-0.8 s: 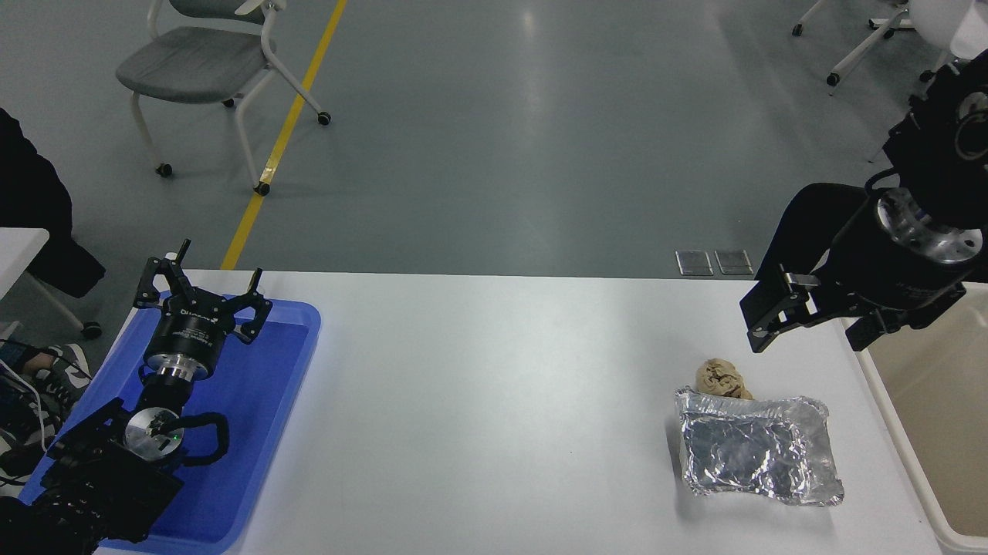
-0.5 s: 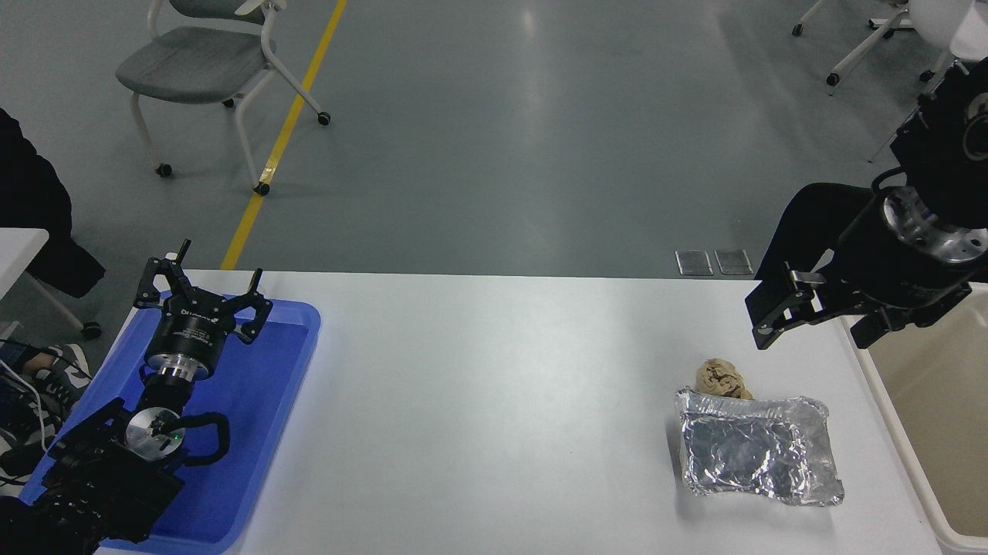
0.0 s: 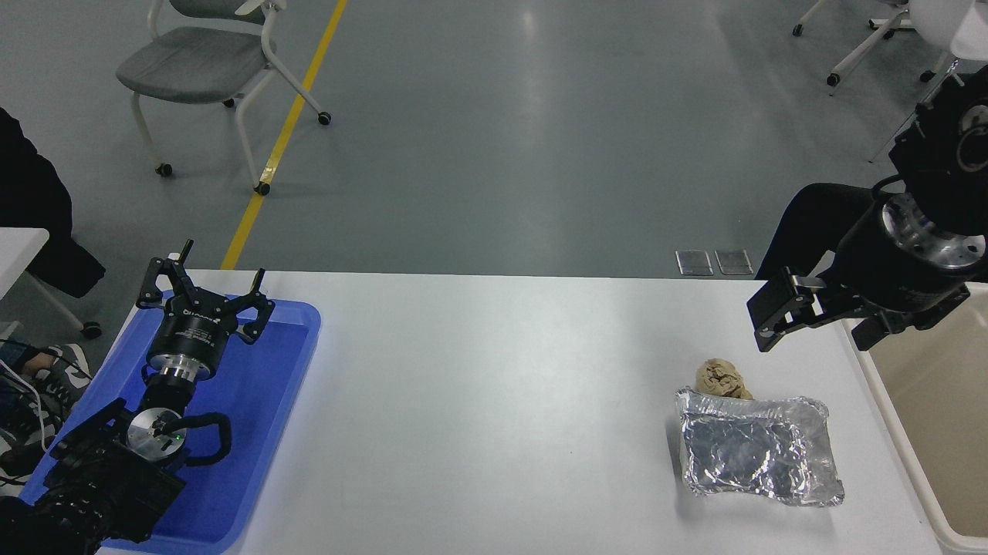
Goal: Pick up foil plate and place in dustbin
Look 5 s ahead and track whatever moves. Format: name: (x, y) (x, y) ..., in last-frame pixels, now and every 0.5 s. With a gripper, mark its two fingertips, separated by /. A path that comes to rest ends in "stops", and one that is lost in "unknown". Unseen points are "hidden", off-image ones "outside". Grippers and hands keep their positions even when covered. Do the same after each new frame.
crumpled foil plate: (758, 447) (758, 447) (758, 447) (758, 447) (758, 447) (760, 448) (771, 438) (811, 393) (841, 325) (857, 290) (950, 282)
robot's right gripper: (772, 344)/(863, 343) (817, 364)/(906, 358) (850, 398)/(930, 392) (829, 434)/(902, 437) (810, 450)/(875, 458) (835, 458)/(835, 458) (830, 452)/(830, 452) (892, 397)/(892, 397) (945, 307)/(945, 307) (955, 268)/(955, 268) outside

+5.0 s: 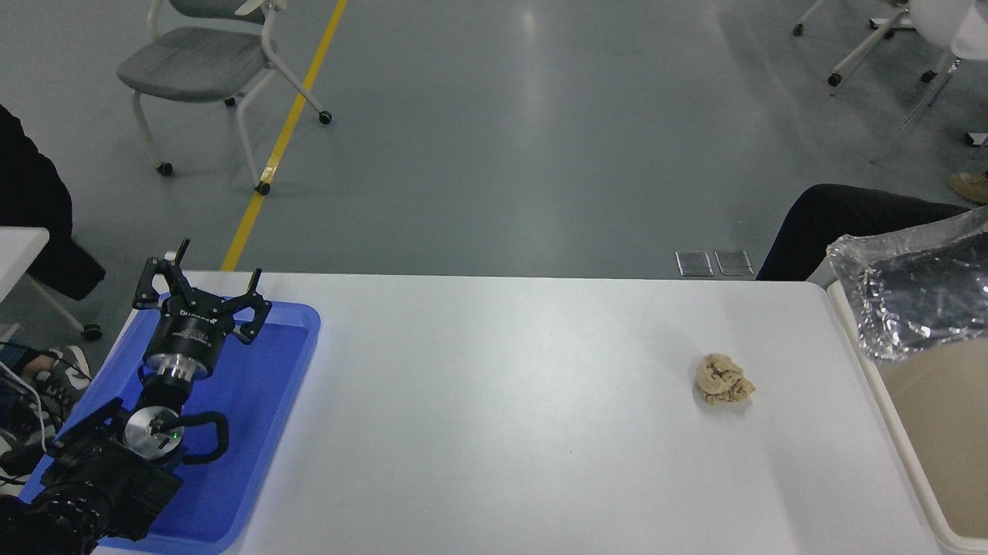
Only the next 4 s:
crumpled foil plate: (949, 282) (970, 289) (977, 318) (962, 390) (951, 442) hidden hidden hidden hidden
robot's right gripper: outside outside outside outside outside (953, 348)/outside (851, 336)/(923, 353) (793, 318)/(868, 326) (738, 333)/(818, 331)

